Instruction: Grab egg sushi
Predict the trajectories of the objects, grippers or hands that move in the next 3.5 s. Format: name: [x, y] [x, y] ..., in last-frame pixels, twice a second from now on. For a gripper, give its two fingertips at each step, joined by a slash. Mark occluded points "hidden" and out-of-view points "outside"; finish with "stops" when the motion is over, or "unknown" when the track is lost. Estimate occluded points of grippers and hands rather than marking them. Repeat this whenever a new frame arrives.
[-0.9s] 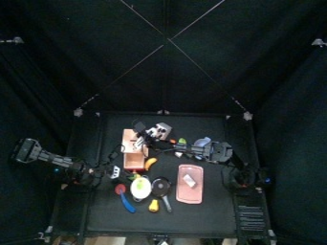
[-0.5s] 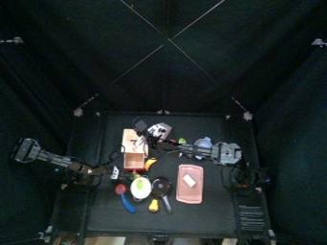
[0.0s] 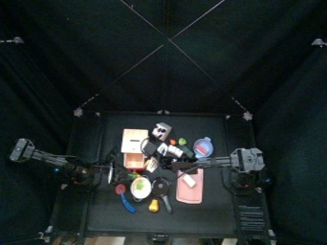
left gripper: [132, 173]/[130, 180] [132, 163]/[132, 171] [132, 159]/[132, 168] [131, 156]/[131, 164] stops
right gripper: [154, 166]/[161, 157] [166, 166]/[172, 156] [178, 169]/[184, 160] [191, 172]/[196, 163] [190, 177]/[195, 167] [188, 181]/[194, 171] [187, 183]/[192, 173] [185, 183]/[190, 173]

